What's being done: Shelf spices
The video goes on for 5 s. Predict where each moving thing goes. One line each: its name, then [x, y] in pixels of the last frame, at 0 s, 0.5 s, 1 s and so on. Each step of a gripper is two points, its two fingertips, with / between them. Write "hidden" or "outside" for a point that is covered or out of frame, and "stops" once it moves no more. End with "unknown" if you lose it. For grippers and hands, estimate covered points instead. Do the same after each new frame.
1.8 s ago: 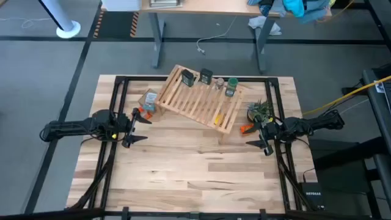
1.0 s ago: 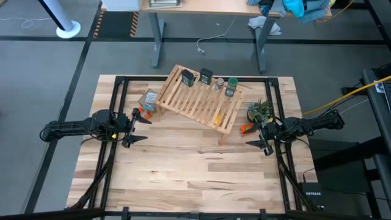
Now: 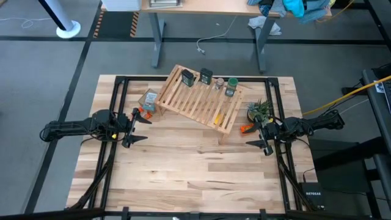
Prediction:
robot's left gripper: [152, 124]/[148, 137] [152, 124]/[148, 137] [152, 124]/[148, 137] [152, 124]/[148, 137] [152, 124]/[148, 137] [146, 104]/[148, 116] [144, 98]/[148, 109] [148, 103]/[152, 113] stops
robot's right gripper: [245, 143]/[242, 133] [243, 121]/[245, 113] [244, 116]/[247, 107] [240, 121]/[243, 111] [240, 124]/[242, 114] [240, 118]/[243, 109] [239, 107]/[245, 100] [228, 97]/[234, 90] [232, 93]/[239, 86] [232, 90]/[239, 83] [228, 88]/[234, 82]

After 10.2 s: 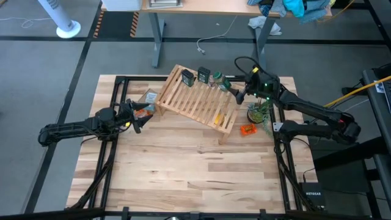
green-lidded spice jar: [222, 82] [222, 82] [222, 81] [222, 80] [227, 81] [236, 86] [234, 109] [231, 131] [220, 150] [214, 156] [210, 158]
robot's right gripper: [226, 88]/[234, 77] [222, 89]/[228, 78] [221, 87]/[228, 77] [223, 86]/[226, 81] [227, 87]/[231, 82] [239, 93]/[242, 87] [238, 112]/[242, 104] [231, 141]/[234, 132] [220, 159]/[223, 150] [212, 164]/[216, 156] [207, 164]/[213, 157]

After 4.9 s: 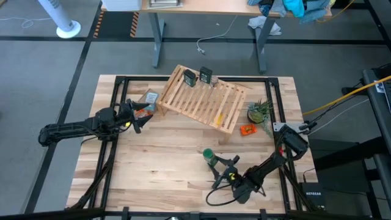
green-lidded spice jar: [210, 157] [207, 161] [209, 163] [209, 163] [209, 163] [207, 164] [205, 163] [205, 163] [204, 162] [203, 161] [202, 160]
robot's right gripper: [208, 163]/[214, 156] [206, 166]/[211, 159] [205, 168]/[211, 160] [208, 169]/[216, 159] [210, 172]/[216, 163] [207, 173]/[212, 165] [208, 173]/[214, 165] [206, 169]/[212, 161] [203, 170]/[209, 161] [201, 171]/[206, 162] [208, 171]/[214, 163]

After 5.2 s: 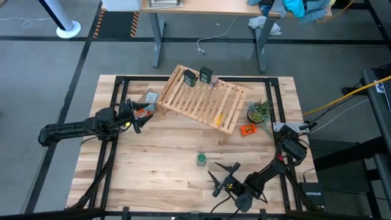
robot's left gripper: [149, 105]/[153, 115] [152, 111]/[154, 121] [156, 133]/[154, 143] [156, 145]/[156, 147] [158, 150]/[158, 150] [160, 148]/[160, 148] [160, 148]/[160, 148] [160, 148]/[160, 148] [161, 152]/[161, 152] [170, 157]/[170, 157] [181, 163]/[181, 163]
robot's right gripper: [208, 170]/[215, 162] [208, 169]/[215, 161] [208, 170]/[215, 161] [205, 171]/[211, 162] [202, 165]/[209, 157] [197, 169]/[202, 160] [194, 172]/[199, 162] [194, 174]/[197, 168] [209, 169]/[209, 169] [207, 166]/[207, 166] [203, 160]/[203, 160]

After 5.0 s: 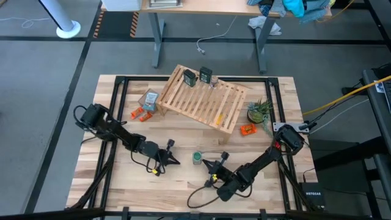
robot's left gripper: [181, 163]/[181, 163] [188, 157]/[188, 157] [188, 160]/[188, 160] [190, 159]/[190, 159] [191, 155]/[191, 155] [189, 155]/[189, 155] [187, 160]/[187, 160] [189, 159]/[189, 159] [192, 157]/[192, 157] [191, 155]/[191, 155] [191, 149]/[191, 149]
robot's right gripper: [203, 160]/[203, 160] [202, 163]/[202, 163] [201, 160]/[201, 160] [200, 162]/[200, 162] [196, 163]/[196, 163] [191, 169]/[191, 169] [198, 165]/[198, 165] [202, 160]/[202, 160] [200, 157]/[200, 157] [198, 160]/[198, 160] [194, 162]/[194, 162]

